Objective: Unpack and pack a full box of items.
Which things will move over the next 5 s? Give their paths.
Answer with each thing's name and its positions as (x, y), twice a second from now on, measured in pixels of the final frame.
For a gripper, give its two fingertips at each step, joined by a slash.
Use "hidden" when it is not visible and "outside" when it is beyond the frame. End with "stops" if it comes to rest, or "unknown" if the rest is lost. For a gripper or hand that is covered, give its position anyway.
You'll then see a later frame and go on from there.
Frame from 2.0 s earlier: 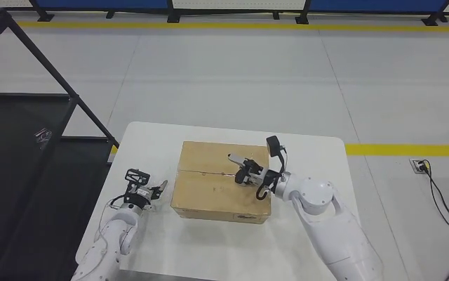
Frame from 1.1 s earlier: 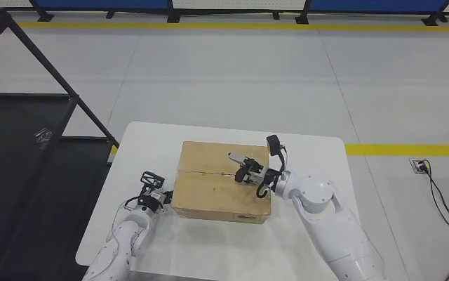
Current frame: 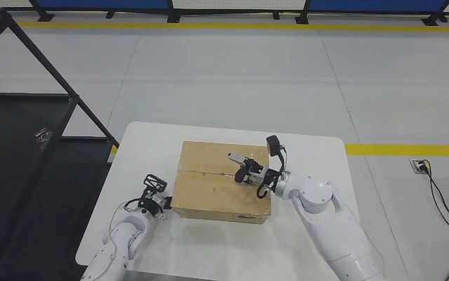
robot's left gripper: (151, 177)/(182, 194) (145, 170)/(179, 182) (125, 170)/(161, 178) (105, 174)/(145, 178) (113, 180)/(150, 186) (133, 179)/(167, 193) (144, 170)/(178, 184) (130, 165)/(166, 172) (115, 160)/(155, 158) (104, 157)/(145, 150) (95, 154)/(136, 142)

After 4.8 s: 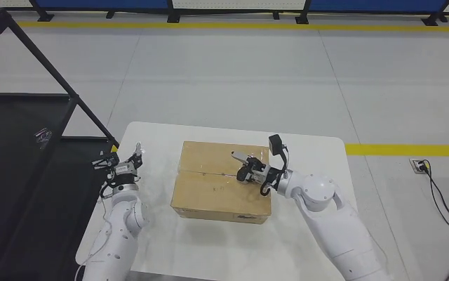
robot's left gripper: (99, 155)/(140, 144) (87, 156)/(131, 142) (82, 157)/(126, 141) (77, 149)/(123, 133) (73, 140)/(123, 124) (90, 127)/(143, 118) (123, 122)/(177, 121) (144, 122)/(198, 126) (148, 123)/(202, 128) (150, 123)/(204, 128) (154, 124)/(208, 131)
robot's right gripper: (233, 151)/(240, 173) (236, 150)/(241, 172) (236, 149)/(241, 171) (237, 150)/(242, 172) (240, 148)/(244, 171) (255, 147)/(254, 168) (284, 155)/(275, 175) (289, 156)/(278, 176) (288, 156)/(277, 176) (270, 146)/(263, 170) (256, 150)/(255, 174)

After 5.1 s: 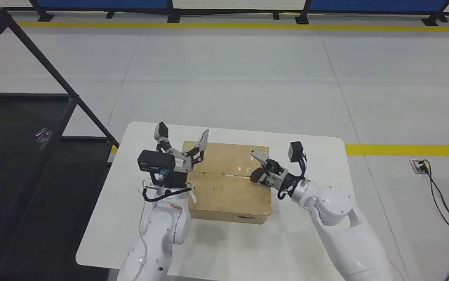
robot's left gripper: (155, 124)/(209, 132) (164, 126)/(217, 136) (178, 129)/(230, 142) (192, 132)/(243, 149) (186, 126)/(239, 142) (85, 128)/(140, 124) (92, 142)/(132, 136) (98, 144)/(135, 139) stops
robot's right gripper: (253, 150)/(253, 174) (252, 150)/(252, 174) (261, 149)/(258, 173) (285, 151)/(273, 173) (290, 154)/(278, 176) (277, 173)/(288, 182) (239, 204)/(271, 187) (238, 212)/(277, 187) (243, 211)/(281, 188) (241, 208)/(275, 184) (241, 203)/(278, 183)

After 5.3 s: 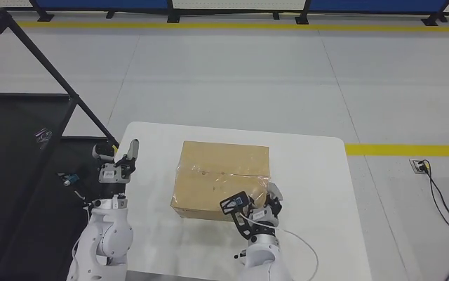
robot's left gripper: (99, 146)/(137, 141) (99, 147)/(138, 143) (99, 148)/(138, 144) (99, 149)/(137, 145) (125, 149)/(161, 156) (146, 153)/(182, 166) (153, 155)/(189, 169) stops
robot's right gripper: (247, 198)/(277, 184) (255, 196)/(272, 189) (268, 194)/(268, 194) (269, 192)/(270, 192) (266, 186)/(267, 186) (259, 181)/(259, 181) (255, 181)/(256, 181) (251, 180)/(251, 179) (245, 173)/(245, 173) (238, 167)/(239, 167) (218, 189)/(232, 175)

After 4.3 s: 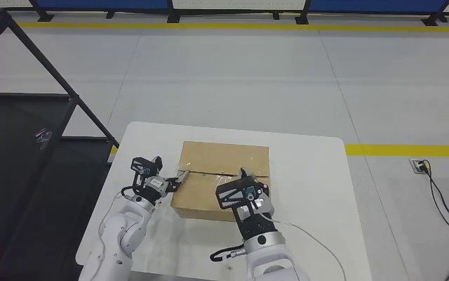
robot's left gripper: (155, 158)/(190, 172) (153, 156)/(188, 170) (151, 155)/(186, 168) (150, 155)/(185, 168) (149, 155)/(184, 168) (149, 155)/(185, 168) (149, 156)/(184, 168) (150, 155)/(185, 168) (152, 156)/(187, 170) (150, 157)/(184, 170) (156, 166)/(188, 184)
robot's right gripper: (240, 169)/(240, 169) (229, 173)/(230, 173) (210, 201)/(242, 170) (206, 194)/(228, 166) (208, 188)/(218, 174) (210, 192)/(219, 176) (218, 182)/(218, 181) (222, 175)/(222, 175) (220, 173)/(220, 173) (215, 171)/(216, 171) (213, 169)/(213, 169)

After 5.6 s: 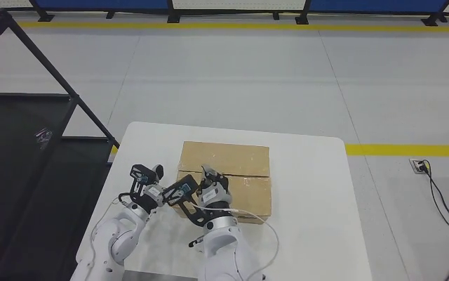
robot's left gripper: (158, 167)/(190, 184) (158, 167)/(189, 184) (157, 167)/(188, 184) (157, 167)/(188, 184) (157, 166)/(188, 183) (156, 164)/(183, 181) (149, 153)/(179, 162) (159, 152)/(190, 162) (162, 152)/(193, 162) (164, 154)/(195, 164) (167, 155)/(199, 166)
robot's right gripper: (206, 165)/(206, 165) (193, 159)/(193, 159) (184, 160)/(185, 160) (187, 161)/(188, 161) (201, 159)/(201, 159) (212, 154)/(212, 154) (220, 153)/(220, 153) (225, 154)/(225, 154) stops

